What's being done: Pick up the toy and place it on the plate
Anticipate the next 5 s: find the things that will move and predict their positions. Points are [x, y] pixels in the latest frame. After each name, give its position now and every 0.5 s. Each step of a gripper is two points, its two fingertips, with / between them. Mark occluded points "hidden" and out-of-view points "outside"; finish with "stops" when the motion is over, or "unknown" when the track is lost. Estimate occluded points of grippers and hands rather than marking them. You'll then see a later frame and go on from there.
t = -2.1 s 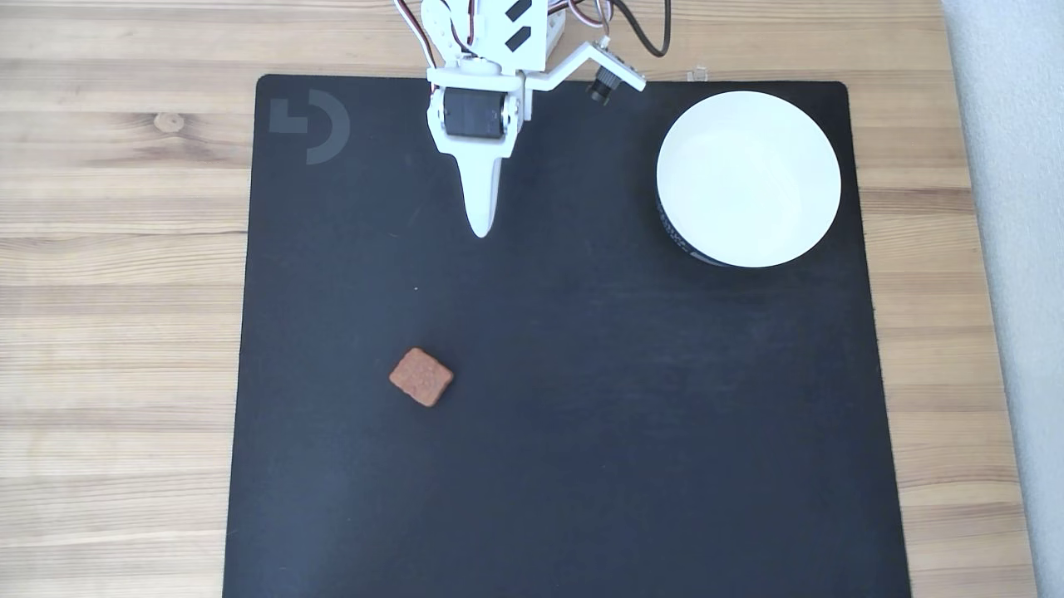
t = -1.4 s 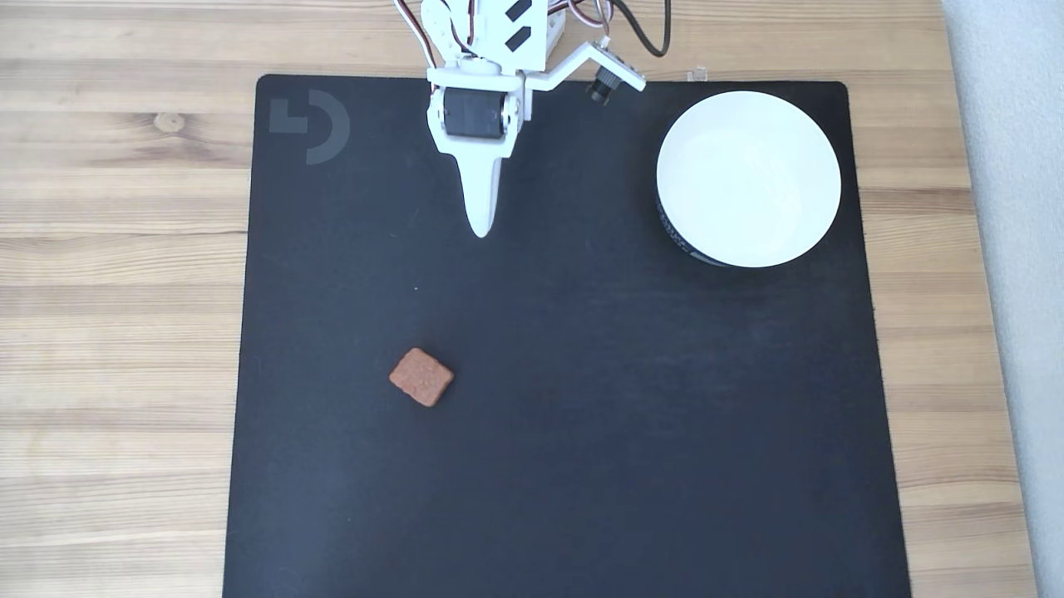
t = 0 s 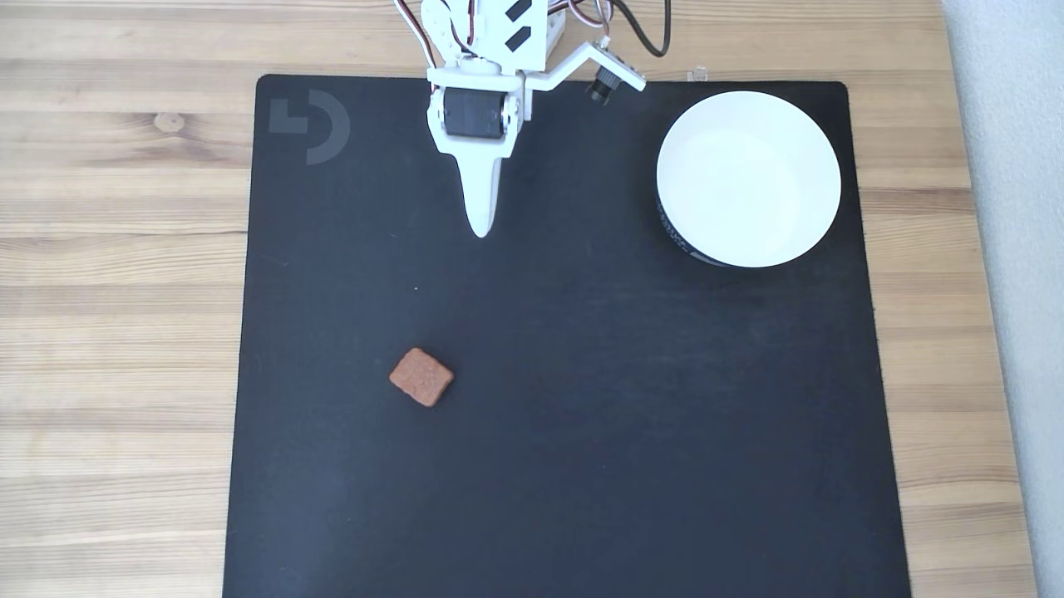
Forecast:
gripper: [480, 235]/[480, 235] [480, 235]/[480, 235] [480, 235]/[480, 235] [480, 235]/[480, 235] [480, 235]/[480, 235] [478, 235]/[478, 235] [473, 228]/[473, 228] [440, 278]/[440, 278] [382, 341]/[381, 341] [386, 364]/[386, 365] [400, 361]/[400, 361]

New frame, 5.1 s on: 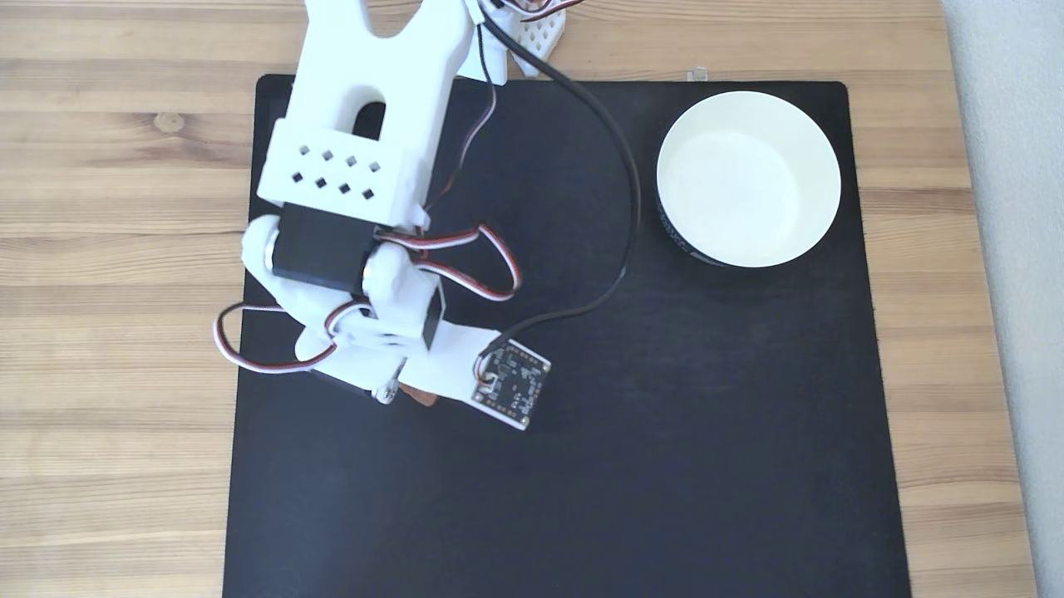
brown block toy: [421, 377] [421, 377] [421, 377] [421, 377] hidden hidden hidden hidden hidden [573, 380] [684, 292]
gripper: [399, 362]/[399, 362] [410, 369]/[410, 369] [415, 351]/[379, 414] [419, 354]/[358, 401] [419, 355]/[355, 396] [439, 347]/[382, 389] [442, 350]/[387, 390] [444, 350]/[419, 368] [460, 370]/[448, 380] [543, 398]/[529, 413] [736, 268]/[729, 280]

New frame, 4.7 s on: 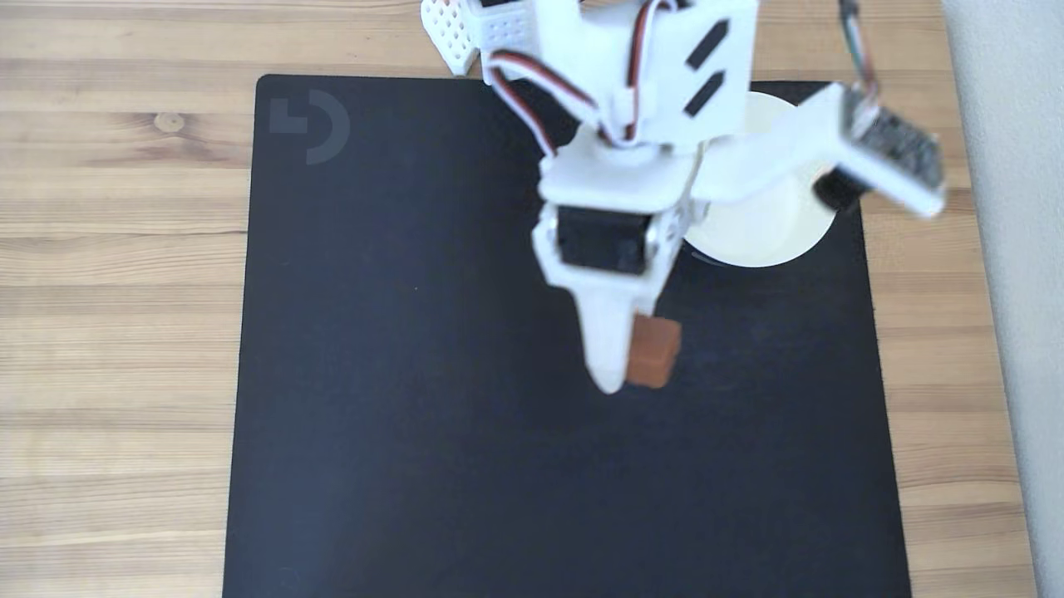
brown block toy: [650, 350] [707, 252] [765, 154] [728, 154] [747, 214] [760, 210] [774, 206] stops
gripper: [639, 343]/[630, 357] [754, 210]/[752, 222] [763, 157]/[761, 167] [728, 158]/[724, 168] [725, 160]/[715, 189] [719, 188]/[716, 190] [516, 255]/[515, 255] [454, 244]/[454, 244] [459, 232]/[459, 232] stops

